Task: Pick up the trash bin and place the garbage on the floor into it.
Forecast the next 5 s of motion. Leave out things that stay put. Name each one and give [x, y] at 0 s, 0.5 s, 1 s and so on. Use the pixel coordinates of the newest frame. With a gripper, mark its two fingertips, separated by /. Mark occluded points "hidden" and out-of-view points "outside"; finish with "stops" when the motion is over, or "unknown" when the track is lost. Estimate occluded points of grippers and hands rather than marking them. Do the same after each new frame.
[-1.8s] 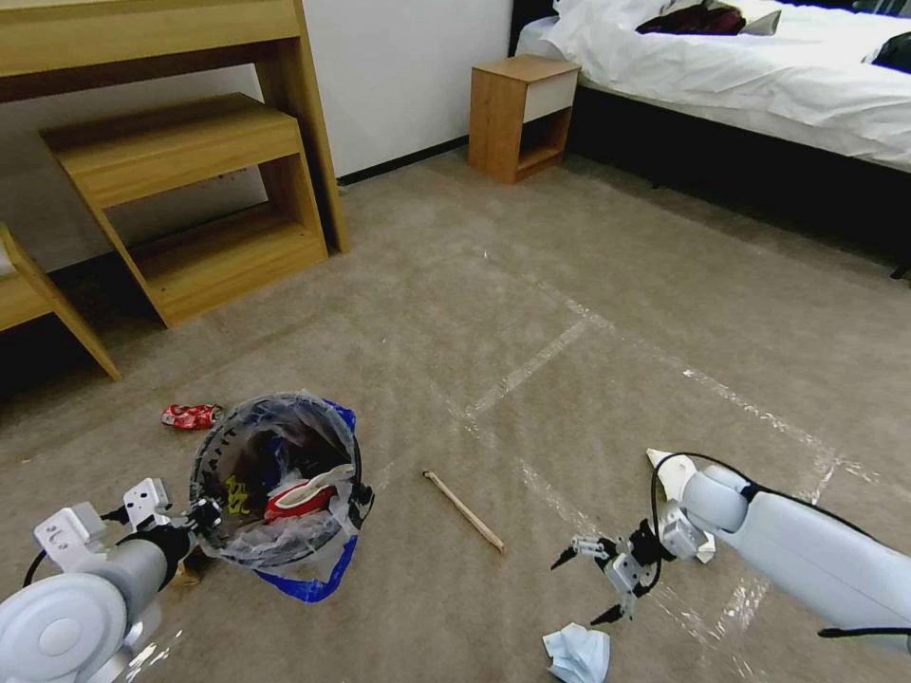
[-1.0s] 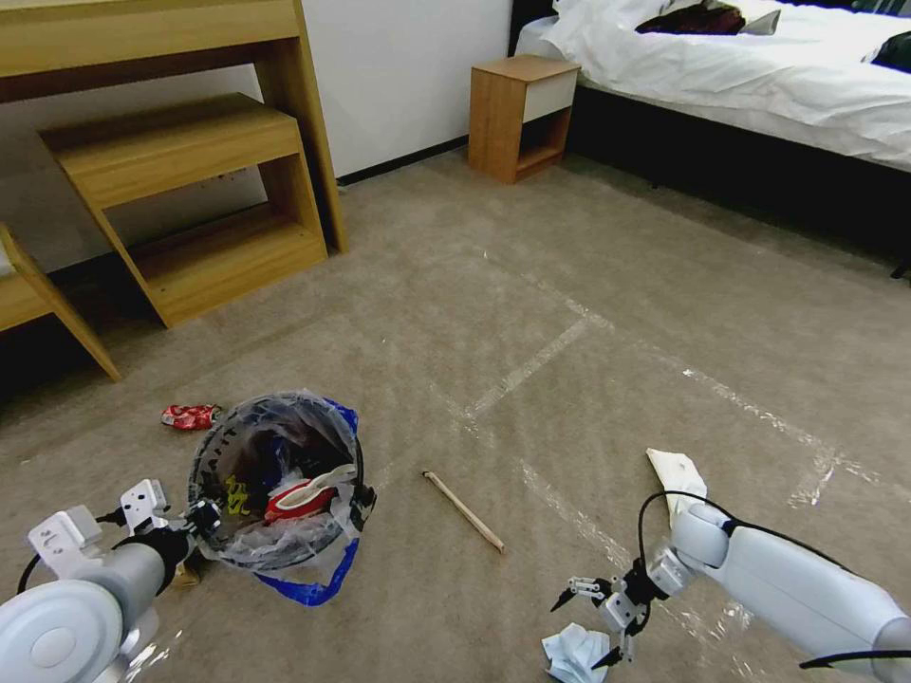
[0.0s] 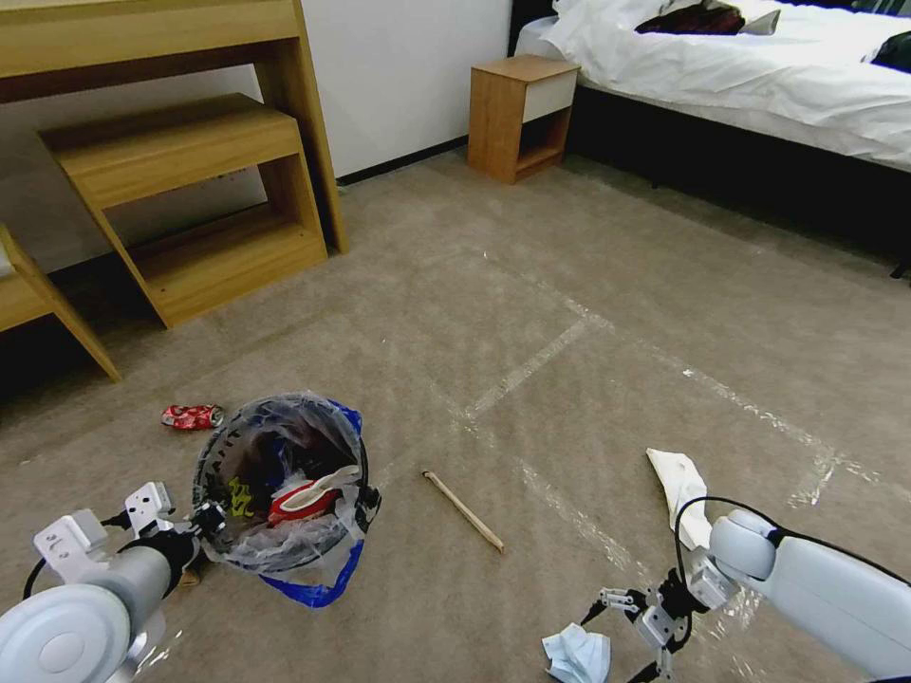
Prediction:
trash bin with plastic liner: [285, 488] [286, 489] [286, 489] [287, 488] [290, 488] [290, 488] [288, 485] [295, 482] [299, 483] [303, 484] [305, 488]
light blue face mask: [578, 656] [578, 656] [578, 656] [578, 656] [572, 659] [567, 656] [559, 519] [601, 427] [562, 350] [524, 273] [374, 344]
robot's left gripper: [230, 500]/[230, 499] [229, 500]/[230, 500] [233, 501]/[233, 501] [235, 500]/[235, 500] [237, 499]/[237, 499] [237, 498]/[237, 498] [234, 496]/[234, 495] [243, 493]/[243, 493] [250, 496]/[250, 496] [253, 494]/[253, 494] [255, 501]/[255, 501]
robot's right gripper: [584, 621]/[630, 681] [571, 633]/outside [565, 629]/outside [561, 631]/outside [561, 634]/[591, 677] [562, 632]/[567, 640] [564, 496]/[564, 497] [611, 410]/[611, 411] [633, 301]/[633, 301] [521, 267]/[521, 267] [376, 332]/[376, 333]

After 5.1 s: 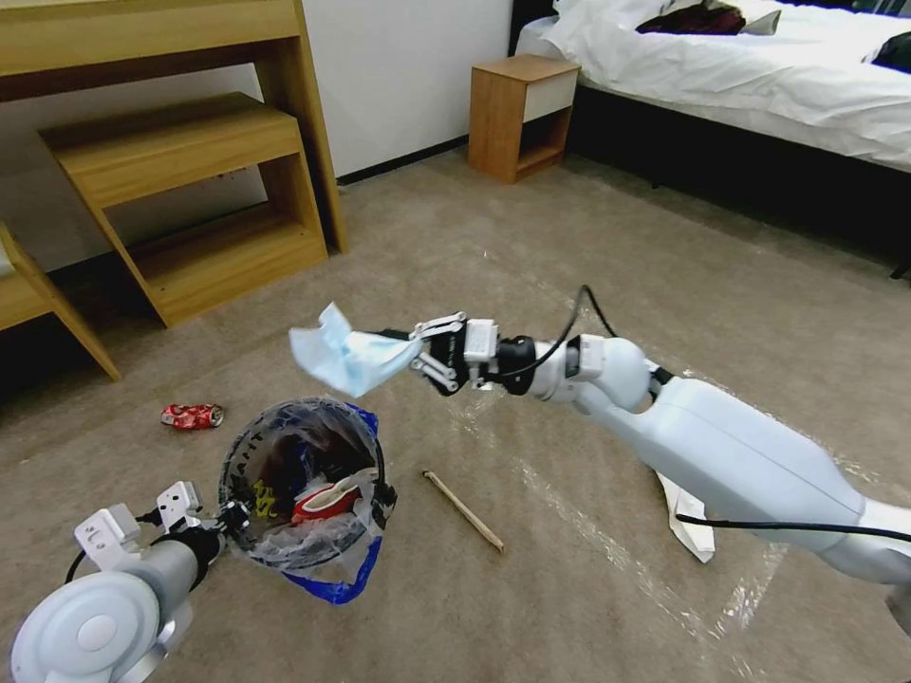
trash bin with plastic liner: [305, 490] [302, 491] [299, 491] [300, 491] [302, 491] [304, 493] [301, 496] [294, 495] [288, 497] stops
light blue face mask: [350, 356] [326, 394] [322, 441] [309, 461] [290, 482] [293, 509] [291, 512] [284, 513] [279, 516] stops
robot's left gripper: [254, 501]/[255, 501] [251, 503]/[251, 503] [248, 503]/[248, 503] [247, 504]/[247, 504] [251, 506]/[251, 506] [255, 506]/[255, 506] [253, 508]/[254, 508] [244, 511]/[244, 511] [230, 511]/[230, 511] stops
robot's right gripper: [368, 336]/[368, 336] [338, 378]/[338, 379] [332, 420]/[332, 420] [318, 444]/[318, 444] [287, 444]/[289, 460] [286, 412]/[294, 473] [293, 362]/[298, 445] [439, 148]/[408, 233] [514, 205]/[479, 253] [455, 291]/[420, 323] [449, 361]/[419, 401]

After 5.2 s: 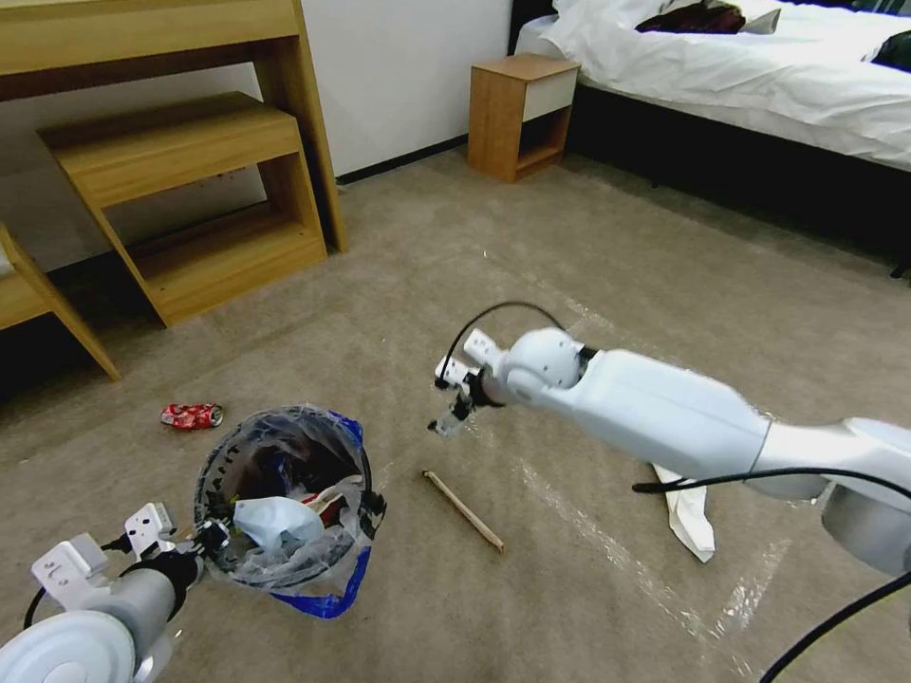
robot's left gripper: [232, 517]/[232, 516] [234, 510]/[234, 509] [235, 509]/[235, 508] [240, 511]/[240, 511] [240, 517]/[241, 517] [240, 519]/[240, 519] [243, 521]/[243, 521] stops
robot's right gripper: [455, 388]/[429, 428] [448, 423]/[422, 464] [458, 436]/[433, 476] [484, 458]/[454, 493] [481, 483]/[447, 514] [474, 492]/[441, 524] [477, 491]/[443, 521] [484, 493]/[450, 520] [478, 499]/[450, 520] [481, 494]/[452, 515] [466, 480]/[455, 488]

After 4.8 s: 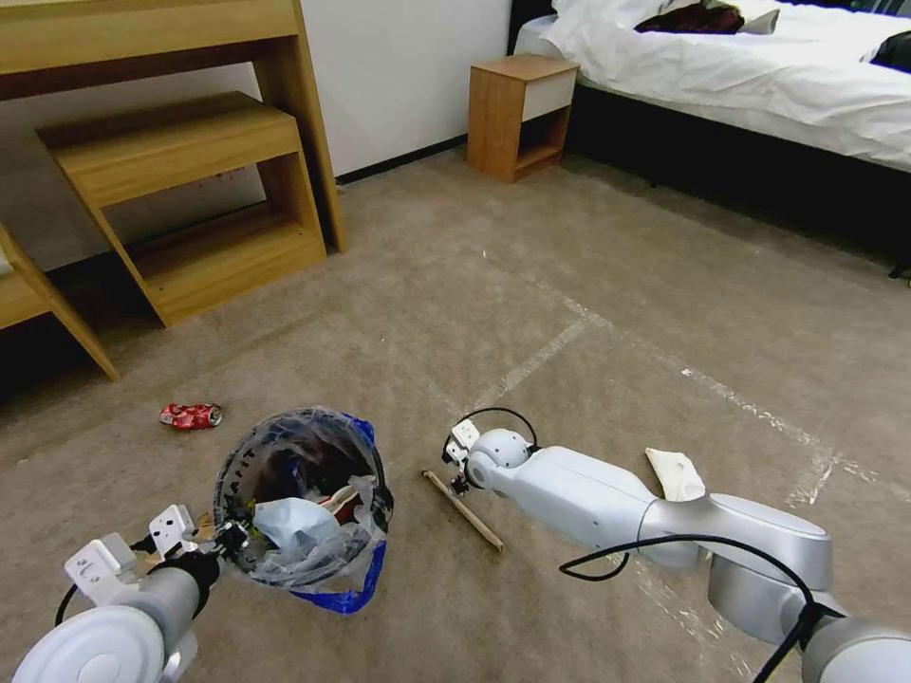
wooden stick: [464, 511] [464, 511] [464, 511] [464, 511] [464, 511] [464, 511] [464, 511] [464, 511] [464, 509] [436, 387] [421, 254]
robot's right gripper: [470, 475]/[452, 488] [459, 491]/[459, 491] [458, 489]/[452, 493] [466, 481]/[442, 498] [471, 480]/[435, 505] [473, 486]/[437, 510] [473, 489]/[441, 511] [464, 500]/[452, 508] [461, 498]/[460, 499] [439, 412]/[438, 412] [393, 215]/[393, 215]

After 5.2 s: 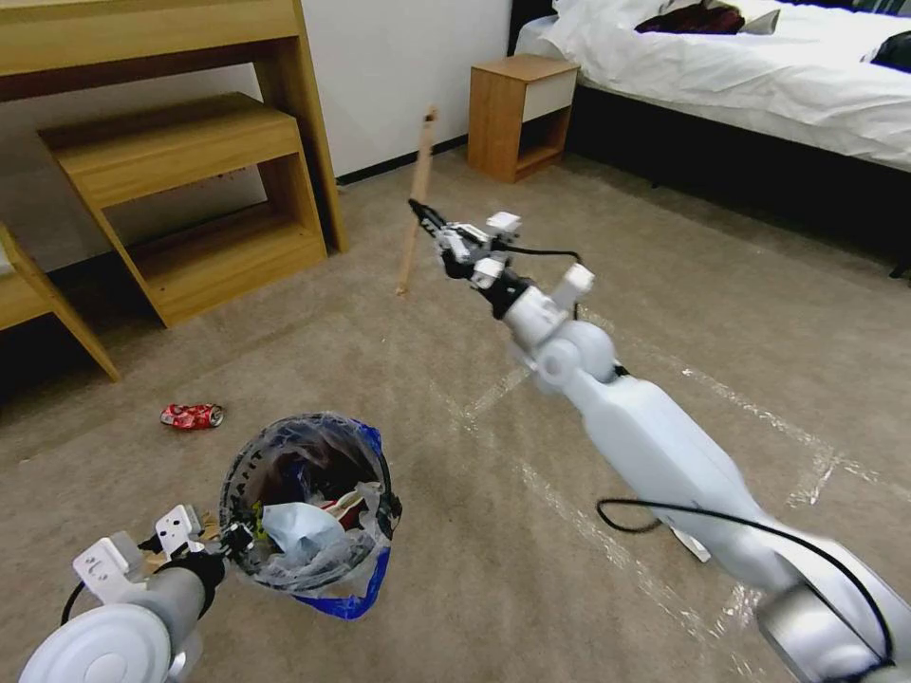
trash bin with plastic liner: [309, 508] [312, 508] [313, 511] [314, 514] [319, 521] [322, 522] [319, 520] [318, 517] [317, 514] [316, 510] [321, 501]
light blue face mask: [302, 529] [305, 531] [306, 534] [307, 538] [314, 543] [316, 544] [313, 542] [312, 539] [311, 536] [310, 532] [317, 522]
wooden stick: [417, 202] [391, 279] [326, 413] [275, 429] [261, 430] [266, 434] [271, 440] [288, 477] [297, 498] [295, 494] [300, 488]
robot's left gripper: [254, 523]/[255, 523] [257, 522]/[258, 522] [258, 526]/[258, 526] [258, 530]/[258, 529] [266, 536]/[266, 536] [267, 537]/[268, 537] [264, 534]/[264, 534] [264, 532]/[265, 531] [264, 530]/[264, 530] [262, 527]/[263, 527] [268, 515]/[268, 515]
robot's right gripper: [420, 203]/[420, 203] [379, 303]/[379, 304] [322, 415]/[322, 415] [278, 434]/[278, 434] [257, 426]/[256, 426] [265, 431]/[265, 431] [268, 431]/[268, 431] [286, 412]/[270, 451] [300, 396]/[269, 465] [408, 214]/[365, 272] [623, 200]/[569, 233]

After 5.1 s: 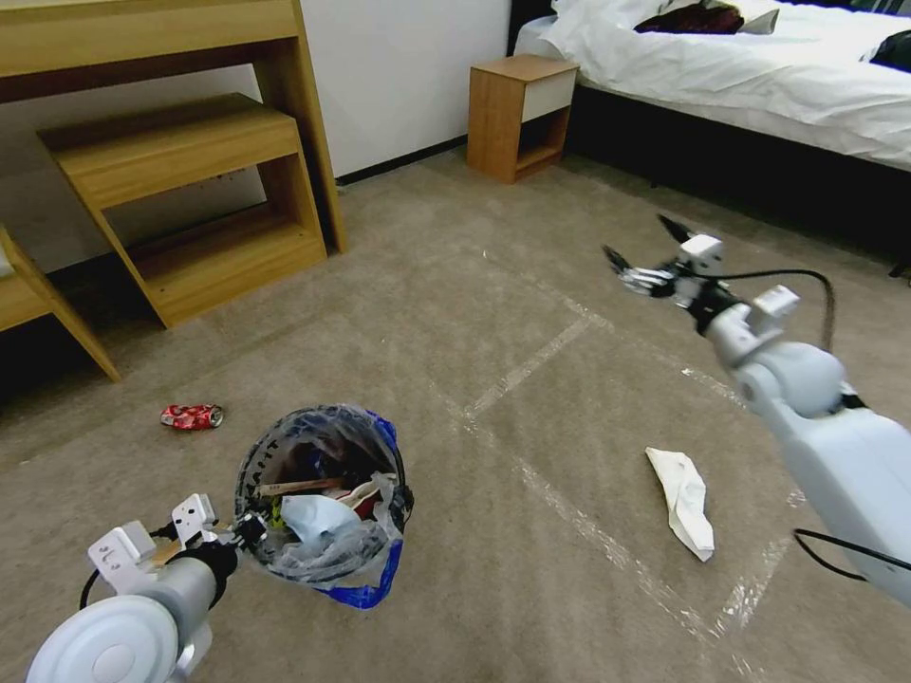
trash bin with plastic liner: [322, 499] [325, 500] [325, 503] [326, 506] [328, 510] stops
crumpled white paper: [683, 502] [683, 502] [683, 502] [683, 502] [683, 502] [683, 502] [687, 503] [686, 502] [683, 499] [687, 474] [685, 413]
robot's right gripper: [665, 217]/[608, 247] [728, 349]/[675, 361] [720, 462]/[670, 465] [725, 475]/[675, 479] [706, 487]/[659, 490] [707, 485]/[660, 488] [717, 490]/[670, 493] [712, 497]/[665, 499] [694, 489]/[662, 490] [679, 483]/[672, 484] [667, 376]/[666, 376]

